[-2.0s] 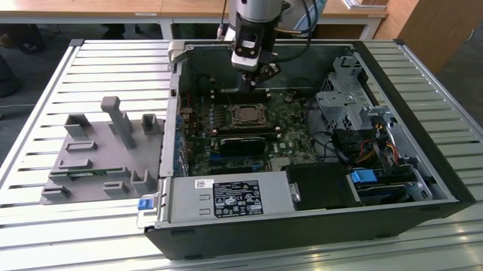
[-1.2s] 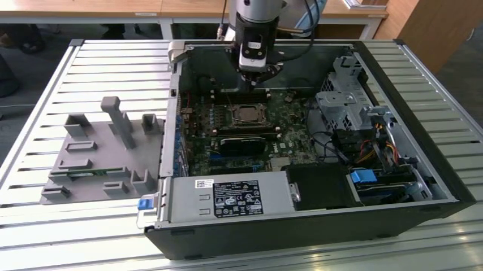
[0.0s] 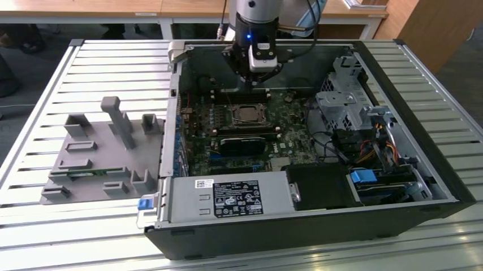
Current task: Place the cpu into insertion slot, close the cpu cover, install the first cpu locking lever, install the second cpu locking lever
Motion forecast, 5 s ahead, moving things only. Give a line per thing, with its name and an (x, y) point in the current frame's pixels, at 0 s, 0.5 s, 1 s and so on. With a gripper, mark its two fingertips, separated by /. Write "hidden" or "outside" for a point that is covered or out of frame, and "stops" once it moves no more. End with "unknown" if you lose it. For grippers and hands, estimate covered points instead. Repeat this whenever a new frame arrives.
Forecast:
gripper: (251, 103)/(250, 103) (250, 103)/(250, 103) (250, 103)/(250, 103) (250, 103)/(250, 103) (250, 103)/(250, 103) (250, 104)/(249, 104) (249, 104)/(248, 104) (243, 105)/(242, 105) (236, 106)/(236, 106) (235, 106)/(235, 106) (232, 107)/(232, 107)

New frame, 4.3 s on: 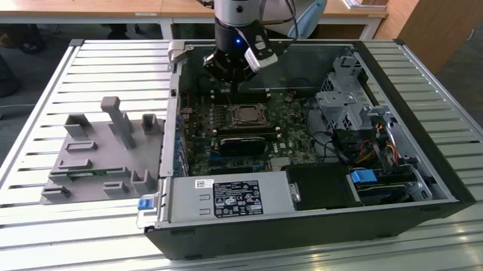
metal cpu locking lever: (229, 96) (229, 96) (229, 96) (229, 96) (229, 96) (229, 96) (229, 96) (229, 96) (231, 97) (235, 97) (239, 98)
gripper: (235, 106)/(235, 106) (234, 107)/(234, 107) (230, 107)/(229, 107) (226, 107)/(226, 107) (223, 107)/(223, 107) (221, 105)/(221, 105) (220, 104)/(220, 104) (221, 103)/(220, 103) (225, 102)/(224, 102) (230, 102)/(230, 102) (236, 101)/(236, 101)

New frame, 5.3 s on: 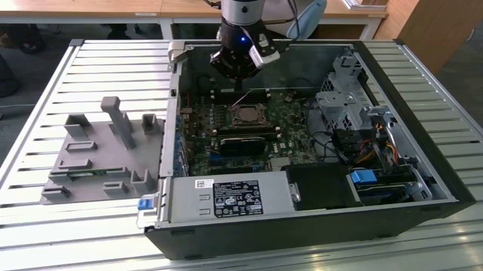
gripper: (240, 100)/(239, 100) (241, 100)/(241, 100) (241, 99)/(241, 99) (241, 100)/(241, 100) (243, 100)/(243, 100) (245, 101)/(245, 101) (245, 101)/(245, 101) (246, 102)/(246, 102) (248, 103)/(248, 103) (251, 103)/(250, 103) (252, 104)/(252, 104)

